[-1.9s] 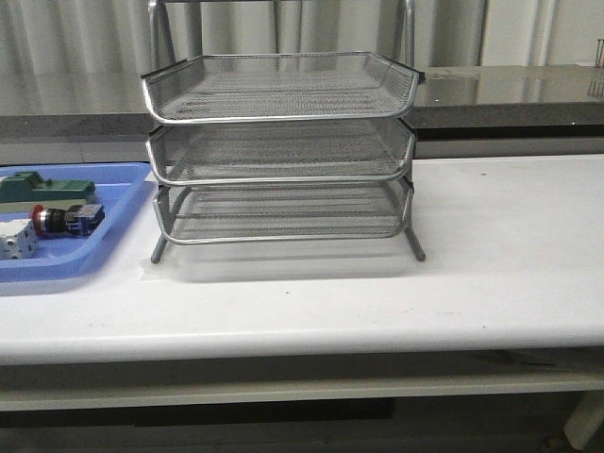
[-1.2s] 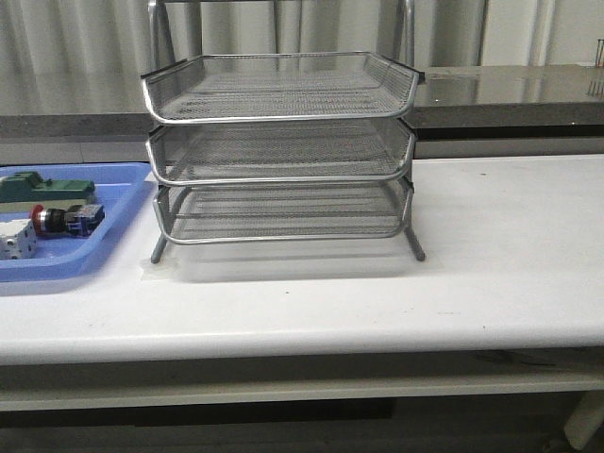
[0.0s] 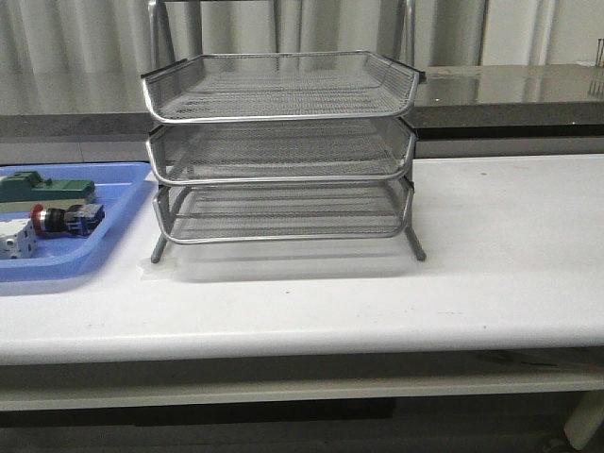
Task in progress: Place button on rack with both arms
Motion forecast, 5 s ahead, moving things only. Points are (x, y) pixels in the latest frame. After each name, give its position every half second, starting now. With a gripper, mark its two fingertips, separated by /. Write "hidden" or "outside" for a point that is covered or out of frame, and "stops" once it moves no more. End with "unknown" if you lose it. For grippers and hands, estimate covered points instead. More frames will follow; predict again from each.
robot's right gripper: outside outside outside (545, 67)/(593, 108) (438, 113)/(464, 155) (387, 172)/(408, 210) (369, 148)/(387, 184) (365, 163)/(379, 190) (366, 167)/(373, 182) (365, 170)/(371, 184) (366, 202)/(372, 217)

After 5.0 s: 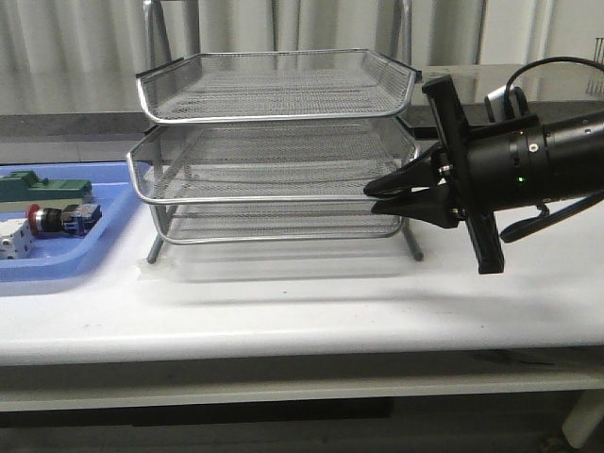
silver mesh rack tray: (276, 160) (271, 171) (269, 180) (271, 181) (274, 181) stops
robot's right gripper: (366, 202)/(372, 217) (368, 237)/(373, 253) (371, 263)/(376, 280) (368, 279)/(382, 319) (387, 273)/(402, 318) (463, 263)/(498, 295) outside outside outside outside outside

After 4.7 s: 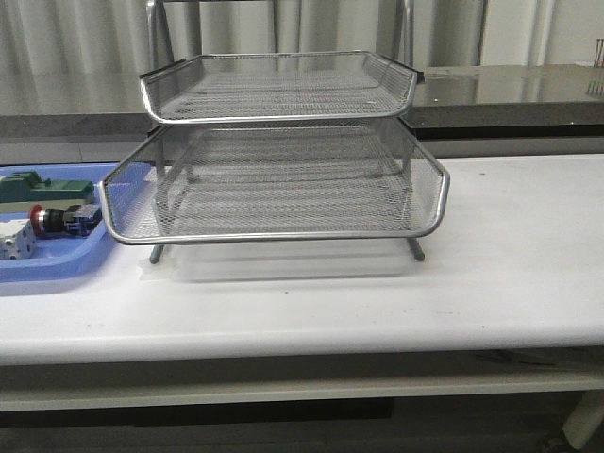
red push button switch: (68, 220) (68, 220) (68, 220) (68, 220) (68, 220) (68, 220) (68, 220) (68, 220) (65, 220) (64, 214) (65, 204)
robot's left gripper: outside outside outside outside outside outside outside/(4, 86) (32, 138)/(56, 162) (58, 177)/(75, 202) (68, 213)/(83, 238) (75, 223)/(87, 241)

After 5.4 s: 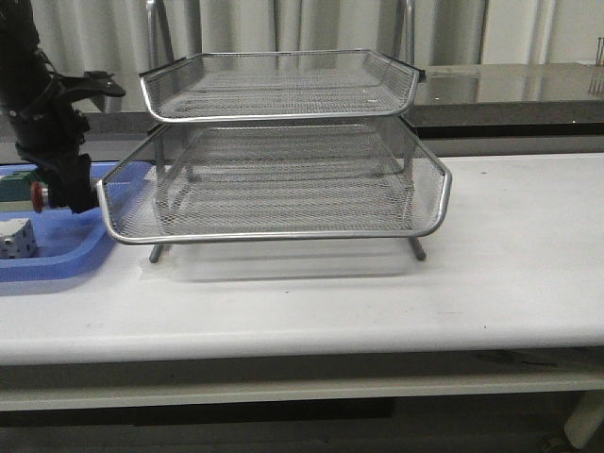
red push button switch: (66, 195) (39, 80) hidden hidden (214, 32) (247, 113) (269, 177) (277, 199) stops
robot's left gripper: (80, 192)/(88, 204) (41, 77)/(57, 88) outside outside (257, 45)/(272, 53) (275, 135)/(289, 146) (272, 137)/(292, 152) (271, 100)/(293, 113) outside outside outside

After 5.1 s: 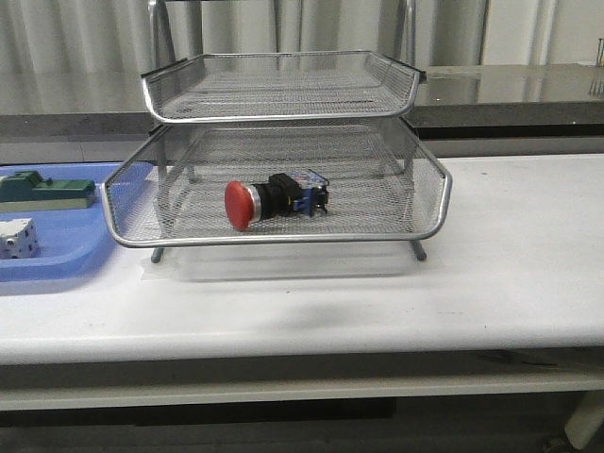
red push button switch: (277, 199) (277, 199) (277, 199) (277, 199) (277, 199) (277, 199) (277, 199) (277, 199) (277, 199) (277, 190) (279, 168)
silver mesh rack tray: (277, 182) (277, 182) (277, 182) (277, 182) (277, 182) (277, 182) (277, 182) (277, 182) (277, 182) (278, 176) (279, 161)
robot's right gripper: outside outside outside outside outside outside outside (440, 213)/(440, 213) (358, 286)/(358, 286) (319, 272)/(319, 272) (300, 229)/(300, 229)

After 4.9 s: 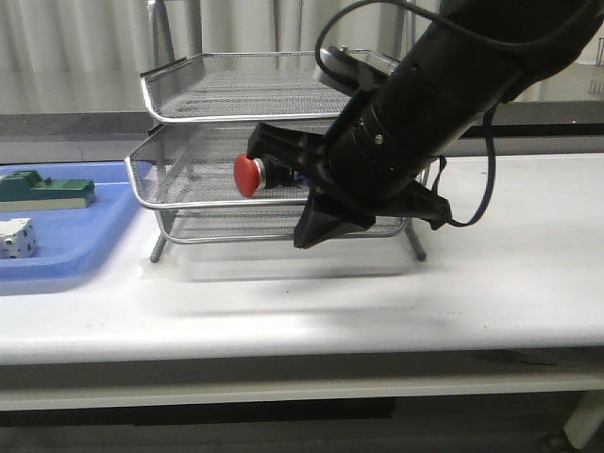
red push button switch: (278, 171) (280, 158) stops
silver mesh rack tray: (278, 163) (279, 153) stops
robot's right gripper: (302, 238)/(302, 238) (305, 200)/(305, 200) (305, 198)/(305, 198) (301, 143)/(301, 143) (471, 84)/(471, 84) outside outside outside outside outside outside

